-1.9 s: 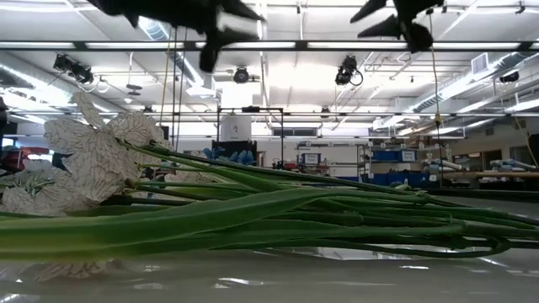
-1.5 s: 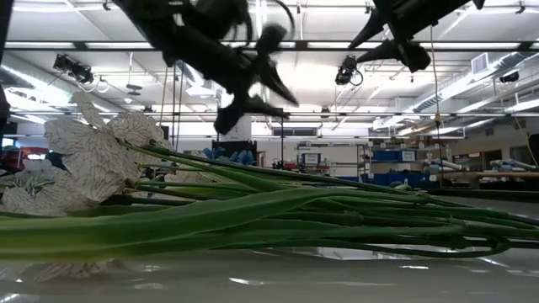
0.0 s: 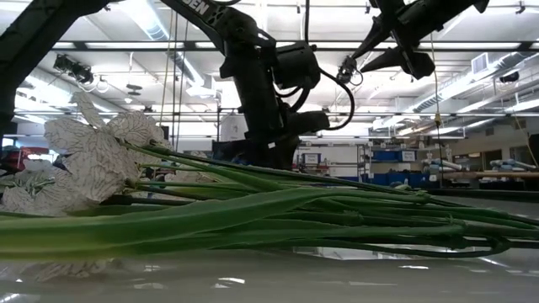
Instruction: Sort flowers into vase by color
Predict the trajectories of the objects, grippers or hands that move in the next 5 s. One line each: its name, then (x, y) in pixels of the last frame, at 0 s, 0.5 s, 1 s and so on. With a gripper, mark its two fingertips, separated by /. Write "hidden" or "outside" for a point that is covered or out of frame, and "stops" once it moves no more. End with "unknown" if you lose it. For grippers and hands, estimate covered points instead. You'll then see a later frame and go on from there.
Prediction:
red flower with green stem: hidden (296, 157) (300, 64) (316, 43) (331, 22) (336, 14) (350, 17) (389, 23) (429, 24) (453, 23) hidden
robot's left gripper: (281, 190)/(288, 189) (295, 159)/(296, 158) (310, 62)/(310, 61) outside outside outside outside outside outside outside outside
robot's right gripper: (353, 59)/(361, 71) (350, 53)/(357, 66) (350, 27)/(355, 42) outside outside outside (337, 5)/(337, 6) outside outside outside outside

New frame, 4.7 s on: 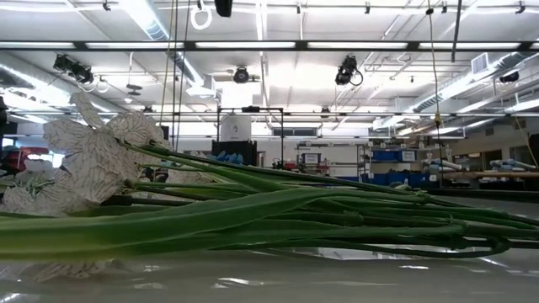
robot's right gripper: outside (447, 3)/(447, 3) outside outside outside outside outside outside outside outside outside

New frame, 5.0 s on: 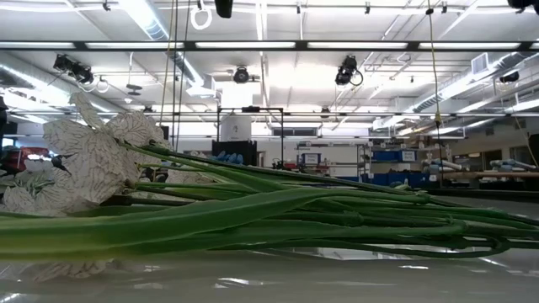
robot's right gripper: outside outside outside outside outside outside outside (319, 28)/(324, 50) (295, 113)/(301, 130) (264, 160)/(275, 170) (270, 199)/(279, 201)

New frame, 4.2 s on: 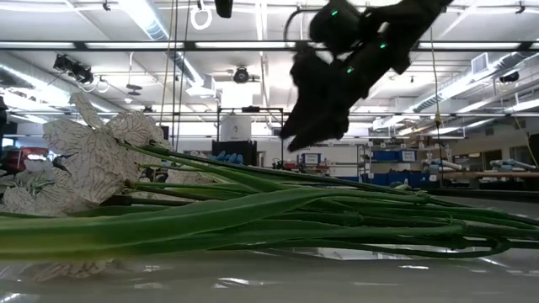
blue flower sprig: (243, 162) (247, 162) (252, 162) (280, 132) (311, 90) (330, 57) (328, 48) (325, 44) (323, 38) (332, 28) (348, 18)
robot's right gripper: (283, 138)/(291, 149) (262, 181)/(273, 189) (274, 200)/(279, 201) (305, 147)/(305, 148) (346, 101)/(346, 101) (352, 73)/(353, 73) (352, 68)/(353, 68) (349, 64)/(350, 64) (346, 59)/(346, 59) (350, 42)/(350, 43) (359, 33)/(359, 34)

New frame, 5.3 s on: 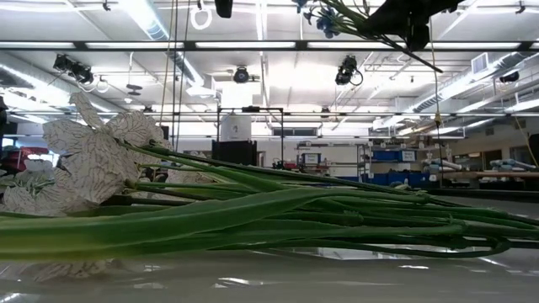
blue flower sprig: (349, 18) (367, 12) (382, 8) (409, 6) (477, 14) (515, 8) hidden hidden (387, 84) (376, 153) (368, 161)
robot's right gripper: (359, 32)/(359, 32) (362, 26)/(362, 26) (378, 14)/(378, 15) (390, 7)/(390, 7) outside outside outside outside (397, 104)/(397, 104) (391, 163)/(393, 165) (402, 164)/(411, 174)

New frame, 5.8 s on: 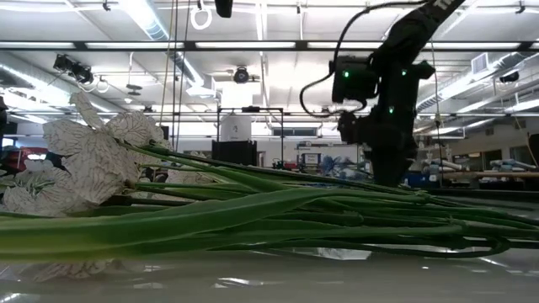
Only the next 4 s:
blue flower sprig: (355, 174) (350, 144) (386, 39) (425, 5) hidden hidden hidden hidden hidden
robot's right gripper: (381, 198)/(386, 198) (376, 161)/(377, 161) (394, 48)/(393, 49) outside outside outside outside outside outside

